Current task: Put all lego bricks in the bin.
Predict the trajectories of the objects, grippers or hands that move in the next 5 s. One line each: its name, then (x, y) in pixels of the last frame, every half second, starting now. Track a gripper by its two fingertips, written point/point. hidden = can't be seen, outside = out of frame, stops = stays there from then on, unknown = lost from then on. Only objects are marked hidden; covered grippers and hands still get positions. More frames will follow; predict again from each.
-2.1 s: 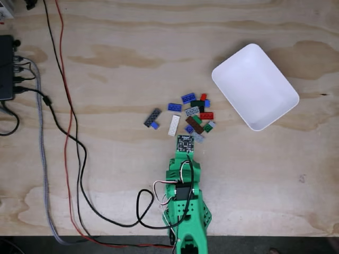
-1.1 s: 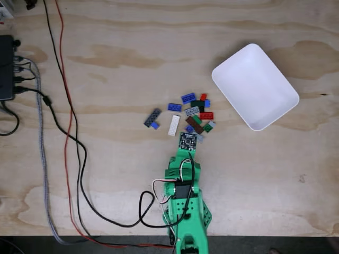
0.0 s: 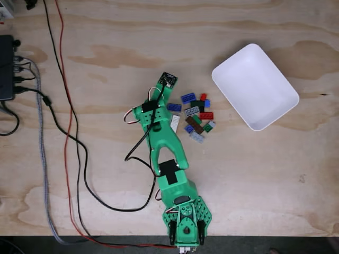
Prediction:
gripper: (160, 118)/(155, 115) (172, 104)/(170, 102) (271, 111)/(270, 107) (251, 105)/(246, 93) (156, 140)/(147, 134) (166, 140)/(159, 136) (170, 136)/(164, 134) (171, 136)/(167, 135) (170, 125)/(168, 124) (246, 112)/(245, 110) (265, 105)/(258, 93)

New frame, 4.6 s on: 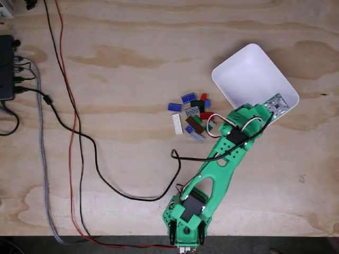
small blue lego brick: hidden (261, 93) (261, 93) (261, 93) (261, 93) (261, 93) (261, 93) hidden (253, 85) stops
white lego plate: (177, 124) (177, 124) hidden hidden hidden (189, 101) (252, 103) hidden (263, 96) stops
gripper: (256, 110)/(255, 108) (263, 103)/(256, 90) (183, 136)/(173, 129) (179, 116)/(168, 113) (182, 119)/(174, 119) (180, 103)/(177, 101) (267, 102)/(265, 98) (269, 97)/(260, 78) (172, 122)/(164, 112) (171, 112)/(169, 100) (181, 109)/(181, 106)

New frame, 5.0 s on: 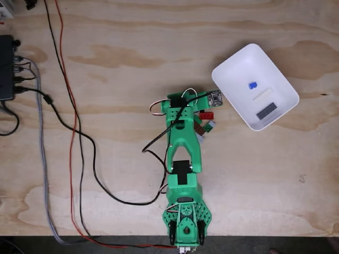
small blue lego brick: (253, 85) (253, 85) (253, 85) (253, 85) (253, 85) (253, 85) (253, 85) (253, 85) (254, 78) stops
blue lego brick: hidden hidden hidden (252, 93) (252, 93) (252, 93) (252, 93) (252, 93) (247, 87) stops
blue lego brick: hidden hidden (190, 98) (190, 98) hidden hidden hidden hidden (245, 99) stops
dark green lego brick: hidden hidden (198, 104) (198, 104) (198, 104) hidden hidden hidden (272, 97) stops
small blue lego brick: hidden hidden (207, 103) (207, 103) (208, 103) (212, 101) (215, 99) (217, 98) hidden (217, 98) (217, 98)
small black lego brick: (202, 109) hidden (202, 109) (202, 109) (204, 109) (211, 108) (217, 107) (221, 107) (221, 107) hidden hidden
light gray lego brick: (192, 111) hidden (192, 111) (192, 111) (195, 111) (201, 109) (208, 108) (212, 107) hidden (212, 107) (212, 107)
gripper: (181, 109)/(181, 106) (208, 92)/(207, 88) (279, 99)/(273, 83) (192, 97)/(185, 81) (188, 111)/(182, 100) (200, 107)/(196, 101) (207, 93)/(203, 86) (278, 103)/(274, 88) (195, 114)/(177, 99) (214, 132)/(190, 111) (210, 134)/(191, 116)

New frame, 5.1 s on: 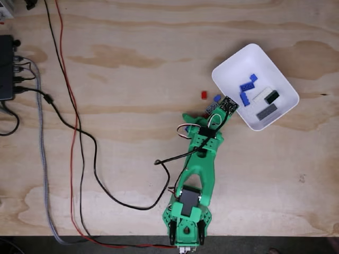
red lego brick: (209, 118) hidden hidden hidden (210, 117) (210, 117) (210, 115) (211, 115) hidden (214, 114) (216, 113)
brown lego plate: hidden hidden hidden hidden hidden (206, 132) (207, 130) (207, 130) (207, 130) (210, 128) (211, 127)
gripper: (209, 133)/(192, 117) (206, 131)/(195, 120) (205, 130)/(200, 125) (205, 135)/(191, 124) (198, 133)/(179, 133) (196, 136)/(183, 138) (200, 138)/(185, 137) (196, 143)/(187, 134) (194, 133)/(187, 125) (196, 128)/(193, 124) (207, 112)/(206, 109)

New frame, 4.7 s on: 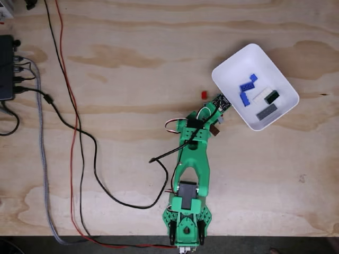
light gray lego plate: (204, 133) (205, 132) (206, 132) hidden hidden hidden hidden hidden hidden (254, 107) (254, 107)
gripper: (197, 129)/(195, 126) (245, 109)/(244, 106) (259, 108)/(250, 89) (207, 126)/(195, 115) (217, 138)/(206, 127) (210, 134)/(204, 129) (244, 104)/(240, 97) (264, 107)/(255, 89) (203, 123)/(187, 106) (210, 125)/(188, 116) (228, 140)/(207, 133)

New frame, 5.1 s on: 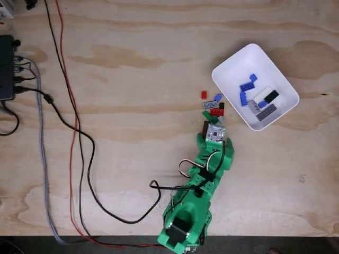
brown lego plate: (206, 131) (215, 131) (240, 101) (257, 103) (274, 105) (277, 105) (277, 105) (277, 105) (278, 104) (279, 104) (280, 102)
small green lego brick: (215, 120) (224, 120) hidden hidden hidden (231, 121) (231, 121) (232, 121) (236, 121) hidden hidden
small gray lego brick: (221, 120) (229, 119) hidden hidden hidden (237, 117) (237, 117) (238, 118) (242, 122) (242, 121) hidden
gripper: (230, 138)/(211, 132) (221, 131)/(218, 130) (246, 102)/(243, 100) (278, 113)/(263, 94) (224, 131)/(212, 120) (233, 145)/(221, 136) (241, 125)/(227, 118) (242, 134)/(229, 127) (248, 127)/(237, 120) (248, 124)/(237, 117) (250, 120)/(241, 116)

